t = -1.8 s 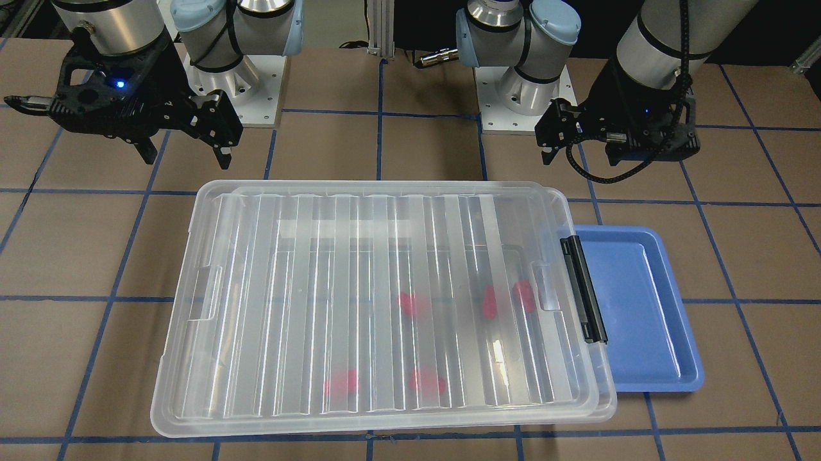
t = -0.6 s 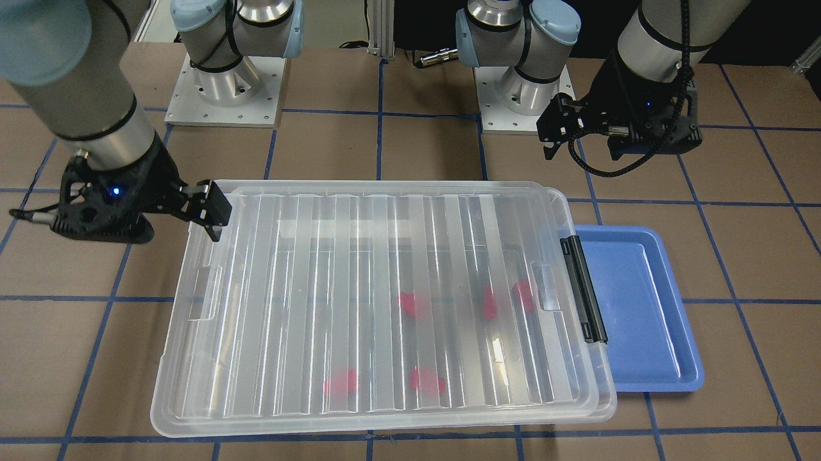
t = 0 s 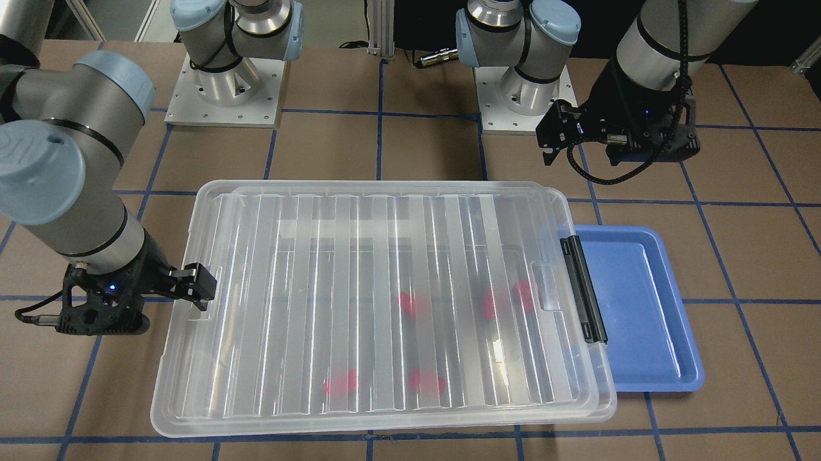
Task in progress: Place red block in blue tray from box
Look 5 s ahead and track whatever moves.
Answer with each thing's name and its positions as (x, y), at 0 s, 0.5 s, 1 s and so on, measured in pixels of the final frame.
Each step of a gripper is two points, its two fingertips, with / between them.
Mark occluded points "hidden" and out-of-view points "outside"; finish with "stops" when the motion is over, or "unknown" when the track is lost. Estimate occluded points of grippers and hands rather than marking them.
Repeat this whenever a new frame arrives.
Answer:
clear ribbed plastic lid: (381, 303) (351, 305) (321, 306) (297, 306) (273, 306) (253, 306) stops
robot's left gripper: (608, 161)/(548, 160) (607, 165)/(547, 164) (609, 169)/(549, 168) (611, 183)/(550, 179) (601, 219)/(542, 212) (582, 242)/(529, 232) (561, 260)/(515, 250) (546, 272)/(502, 261) (537, 285)/(495, 273) (526, 293)/(487, 281) (523, 295)/(484, 283)
robot's right gripper: (203, 302)/(144, 303) (189, 312)/(129, 315) (145, 316)/(82, 319) (109, 317)/(45, 320) (80, 315)/(17, 316) (64, 313)/(0, 313) (51, 311)/outside (48, 264)/outside (157, 198)/(86, 191) (220, 188)/(152, 180) (217, 191)/(148, 180)

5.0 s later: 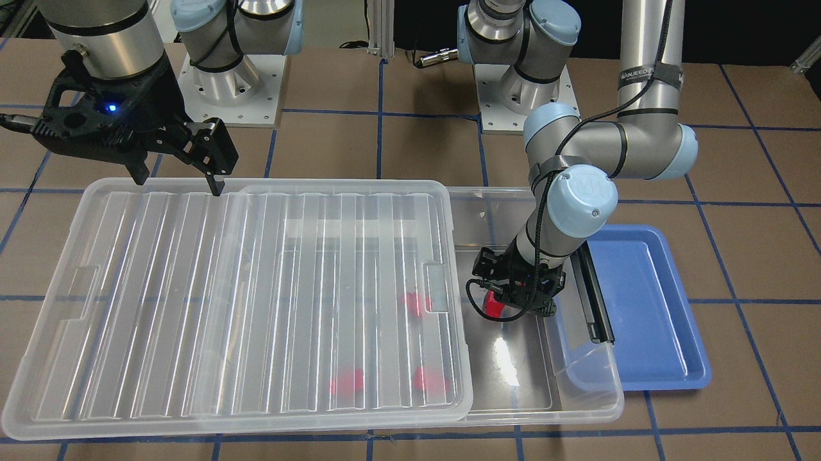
red block: (494, 303) (494, 303) (497, 301) (505, 295) (513, 288) (538, 280) (620, 267) (674, 261) (656, 274) (639, 287) (634, 295)
robot's left gripper: (522, 296)/(484, 283) (520, 302)/(482, 289) (517, 305)/(481, 293) (504, 302)/(491, 298) (510, 296)/(496, 292) (538, 268)/(522, 263) (624, 256)/(607, 254) (692, 256)/(677, 256) (668, 277)/(654, 277) (646, 285)/(633, 285) (643, 292)/(631, 293)
robot's right gripper: (216, 191)/(147, 180) (216, 191)/(146, 181) (215, 192)/(145, 182) (215, 192)/(145, 182) (214, 192)/(144, 183) (214, 192)/(144, 183) (213, 193)/(143, 184) (201, 194)/(129, 188) (90, 214)/(14, 211) (13, 253)/outside (34, 285)/outside

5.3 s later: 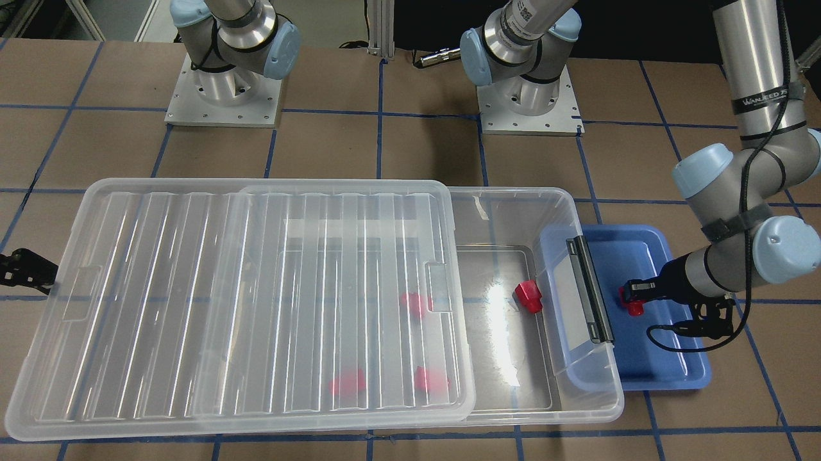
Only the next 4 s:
clear ribbed plastic lid: (254, 306) (287, 306) (321, 305) (354, 305) stops
robot's left gripper: (638, 297)/(626, 297) (651, 296)/(619, 297) (681, 280)/(637, 281) (716, 225)/(663, 226) (665, 188)/(607, 188) (610, 178)/(550, 177) stops
robot's right gripper: (53, 291)/outside (85, 295)/(24, 300) (123, 295)/(61, 300) (166, 295)/(105, 298) (185, 294)/(123, 296) (178, 283)/(114, 285) (206, 227)/(136, 225) (245, 199)/(176, 194) (242, 198)/(173, 193)

